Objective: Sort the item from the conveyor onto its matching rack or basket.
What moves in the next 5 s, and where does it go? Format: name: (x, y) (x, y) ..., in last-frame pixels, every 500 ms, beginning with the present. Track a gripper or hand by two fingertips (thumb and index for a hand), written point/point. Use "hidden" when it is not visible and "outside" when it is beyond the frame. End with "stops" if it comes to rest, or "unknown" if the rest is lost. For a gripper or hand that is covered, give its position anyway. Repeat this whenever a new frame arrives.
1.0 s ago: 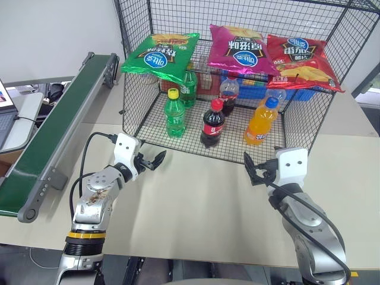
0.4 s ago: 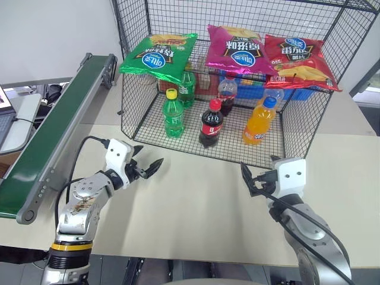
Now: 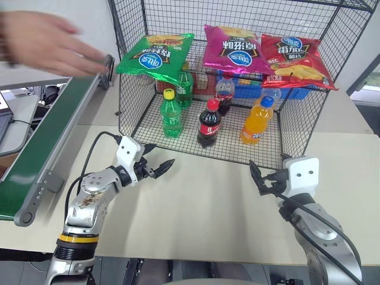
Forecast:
green chip bag: (156, 56) (95, 24) (77, 40) (80, 74) (68, 93) (56, 114) (43, 132) (54, 122) (93, 85) (133, 48) (160, 35)
left gripper: (175, 159)/(156, 144) (173, 156)/(155, 141) (154, 155)/(134, 142) (104, 136)/(93, 132) (44, 116)/(46, 122) (30, 131)/(26, 154) (22, 136)/(20, 152) (35, 119)/(33, 124) (73, 69)/(72, 74) (111, 20)/(112, 23) (143, 8)/(144, 11)
right gripper: (250, 160)/(281, 154) (244, 150)/(274, 143) (234, 145)/(263, 135) (208, 131)/(233, 113) (177, 116)/(197, 87) (164, 123)/(180, 90) (163, 122)/(180, 88) (167, 117)/(185, 83) (177, 106)/(198, 73) (188, 95)/(211, 64) (194, 87)/(221, 57)
human hand: (80, 31)/(106, 58) outside (57, 33)/(66, 43) outside outside outside outside outside outside outside outside

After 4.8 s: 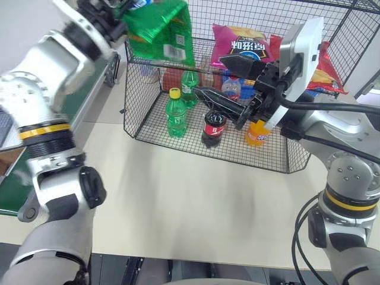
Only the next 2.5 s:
green chip bag: (159, 30) (161, 42) (160, 53) (164, 52) (164, 52) (159, 53)
left gripper: (138, 0)/(140, 2) (150, 20)/(150, 24) (154, 40)/(153, 45) (159, 43)/(159, 47) (161, 36)/(160, 57) (157, 60)/(142, 73)
right gripper: (194, 89)/(219, 59) (196, 83)/(223, 54) (197, 78)/(226, 50) (197, 77)/(226, 50) (197, 78)/(226, 50) (201, 84)/(229, 57)

